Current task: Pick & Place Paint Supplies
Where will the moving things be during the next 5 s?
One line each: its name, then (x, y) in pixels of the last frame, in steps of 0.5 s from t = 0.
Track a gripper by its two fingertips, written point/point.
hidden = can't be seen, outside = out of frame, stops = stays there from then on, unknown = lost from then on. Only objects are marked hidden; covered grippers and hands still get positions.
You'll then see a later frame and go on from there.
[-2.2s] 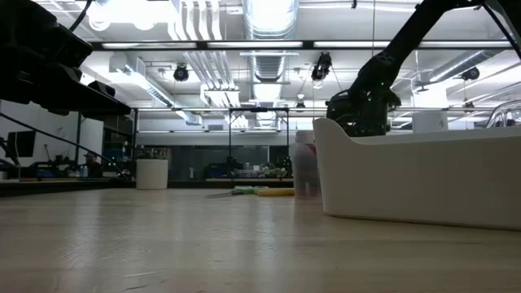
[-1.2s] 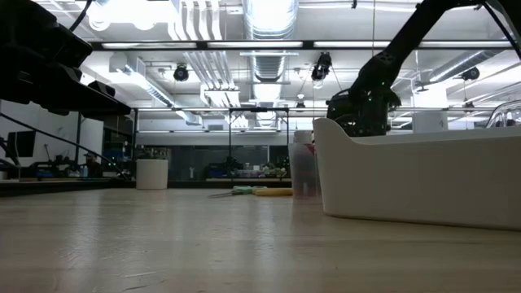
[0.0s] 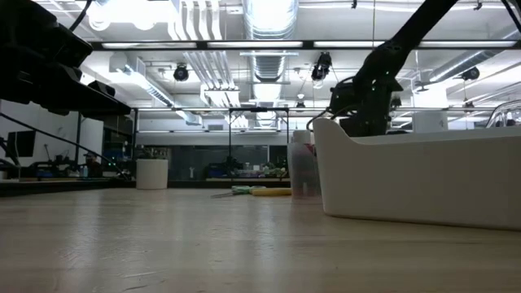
thin dark paintbrush: hidden hidden (320, 106) (316, 62) (330, 39) (403, 42) (434, 79) (447, 121) hidden hidden hidden
robot's right gripper: (363, 179)/(362, 179) (350, 155)/(349, 155) (337, 115)/(336, 115) (330, 73)/(330, 73) (346, 45)/(346, 45) (388, 41)/(388, 41) (450, 72)/(450, 72) (504, 104)/(504, 105) (498, 147)/(498, 147) (481, 150)/(481, 150) (481, 159)/(481, 162)

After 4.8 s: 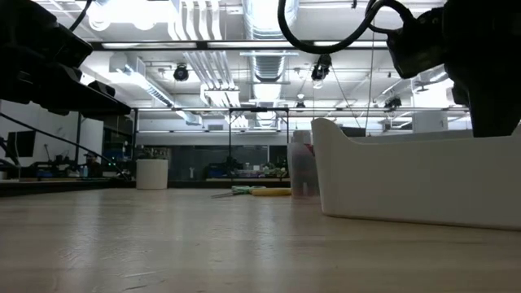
robot's right gripper: (480, 159)/(480, 161) (481, 159)/(481, 162) (432, 90)/(432, 100) (382, 53)/(378, 59) (321, 62)/(316, 63) (294, 99)/(289, 98) (273, 112)/(268, 112) (262, 144)/(258, 144) (265, 161)/(261, 160) (259, 163)/(260, 163) (257, 178)/(257, 177)

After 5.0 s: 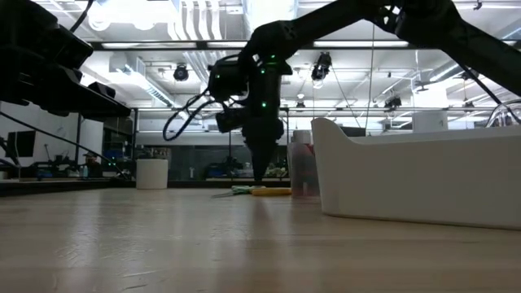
robot's right gripper: (257, 178)/(257, 177) (262, 189)/(262, 188) (261, 193)/(261, 191) (260, 192)/(259, 192) (258, 188)/(257, 187) (251, 161)/(251, 160) (259, 160)/(259, 160) (263, 171)/(263, 171) (265, 185)/(264, 183) (254, 176)/(255, 175) (250, 179)/(257, 179)

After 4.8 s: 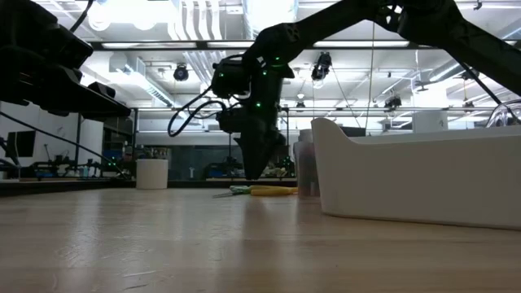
yellow-handled scissors: (277, 190) (279, 191) (280, 191) (280, 191) (280, 188) (278, 169) (276, 151) (289, 98) (344, 67) (431, 66) (495, 93)
robot's right gripper: (249, 176)/(255, 176) (253, 186)/(260, 186) (251, 190)/(259, 190) (257, 192)/(258, 191) (258, 192)/(259, 191) (257, 180)/(257, 180) (254, 147)/(254, 147) (262, 92)/(262, 92) (320, 63)/(320, 63) (416, 53)/(416, 54) (494, 92)/(493, 92)

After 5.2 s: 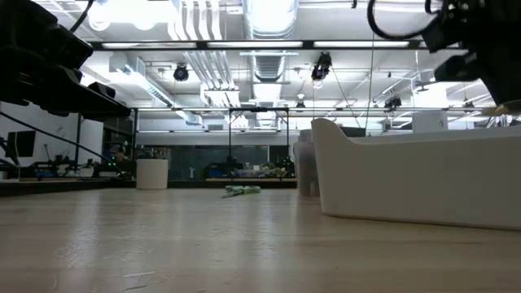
robot's right gripper: (510, 108)/(509, 109) outside outside outside (485, 113)/(468, 119) (366, 32)/(365, 39) (318, 27)/(319, 33) (312, 58)/(319, 64) (264, 104)/(275, 108) (251, 139)/(263, 140) (250, 168)/(263, 168)

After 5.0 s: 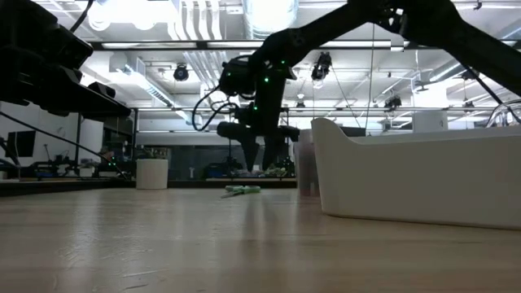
green-handled scissors: (242, 190) (242, 190) (243, 190) (252, 190) (257, 191) (262, 191) (260, 182) (248, 150) (237, 102) (270, 56) (340, 35)
robot's right gripper: (250, 168)/(263, 168) (256, 178)/(269, 178) (254, 183)/(267, 183) (265, 189)/(278, 188) (272, 191)/(283, 190) (272, 190)/(273, 190) (266, 185)/(268, 185) (246, 149)/(247, 149) (236, 94)/(237, 94) (266, 53)/(267, 53) (324, 26)/(325, 26)

